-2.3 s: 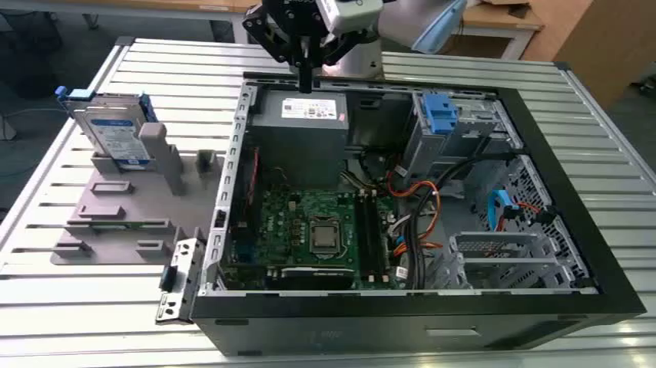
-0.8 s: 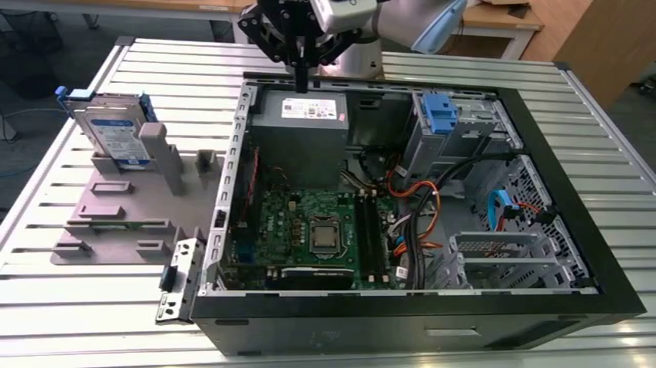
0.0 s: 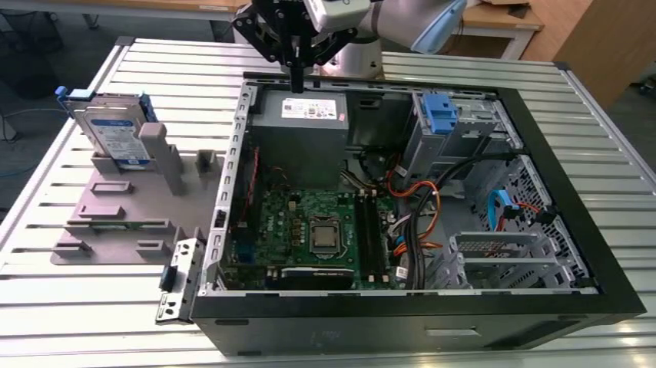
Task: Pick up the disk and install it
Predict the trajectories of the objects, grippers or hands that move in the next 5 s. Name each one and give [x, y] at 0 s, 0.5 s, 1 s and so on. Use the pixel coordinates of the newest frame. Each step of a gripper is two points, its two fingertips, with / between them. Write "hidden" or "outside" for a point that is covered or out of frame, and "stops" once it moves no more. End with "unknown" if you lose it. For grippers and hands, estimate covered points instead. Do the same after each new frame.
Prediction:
gripper: [302, 90]/[301, 90] [301, 90]/[301, 90] [299, 90]/[299, 90] [296, 90]/[296, 90] [293, 90]/[293, 90] [290, 90]/[289, 90] [285, 90]/[285, 90] [282, 90]/[281, 90] [279, 90]/[278, 90] [276, 90]/[275, 90] [273, 90]/[273, 90]

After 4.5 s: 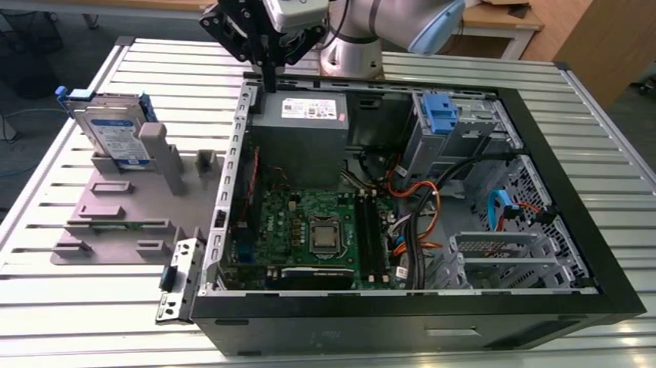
gripper: [276, 90]/[275, 90] [273, 90]/[273, 90] [271, 90]/[271, 90] [268, 90]/[268, 90] [264, 90]/[263, 90] [258, 90]/[257, 90] [252, 90]/[251, 90] [245, 90]/[245, 90] [238, 90]/[238, 90] [231, 91]/[231, 90] [230, 91]/[229, 91]

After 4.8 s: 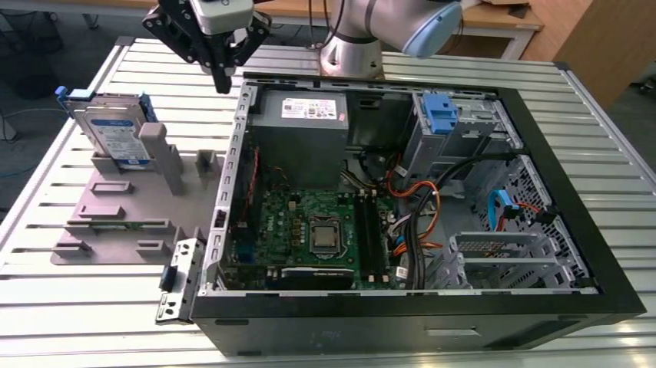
gripper: [230, 91]/[229, 91] [230, 91]/[229, 91] [229, 91]/[228, 91] [228, 92]/[227, 92] [227, 92]/[227, 92] [222, 92]/[222, 92] [214, 93]/[214, 93] [205, 93]/[204, 93] [195, 94]/[195, 94] [189, 94]/[188, 94] [182, 95]/[182, 95]

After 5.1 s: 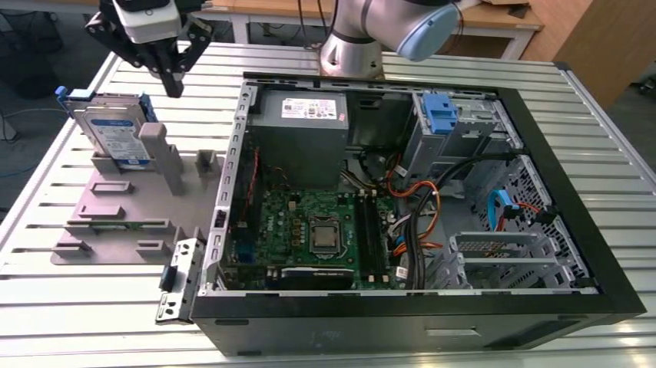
gripper: [181, 95]/[180, 95] [173, 96]/[172, 96] [165, 96]/[165, 96] [158, 97]/[158, 97] [152, 97]/[152, 97] [147, 97]/[147, 97] [143, 97]/[143, 97] stops

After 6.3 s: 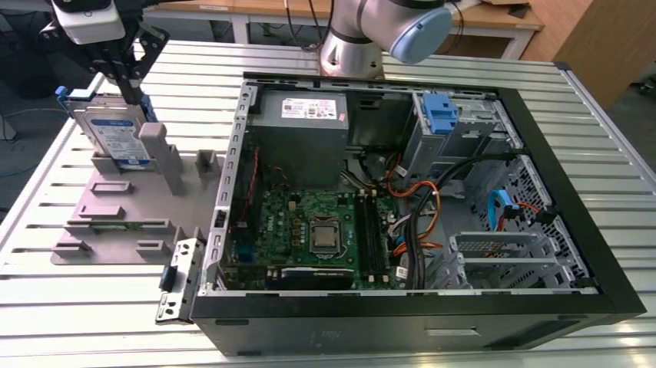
gripper: [140, 102]/[140, 102] [141, 101]/[140, 101] [141, 100]/[141, 100] [141, 99]/[140, 99] [138, 99]/[137, 99] [135, 96]/[135, 96] [133, 93]/[133, 93] [128, 92]/[127, 92] [122, 92]/[121, 92] [119, 90]/[119, 90] [116, 90]/[116, 90]

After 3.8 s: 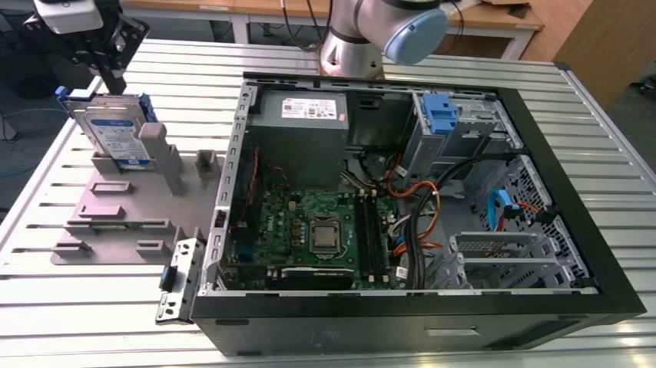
gripper: [124, 92]/[124, 92] [120, 91]/[120, 91] [118, 90]/[117, 90] [114, 90]/[113, 90] [109, 91]/[109, 91] [106, 92]/[105, 92] stops

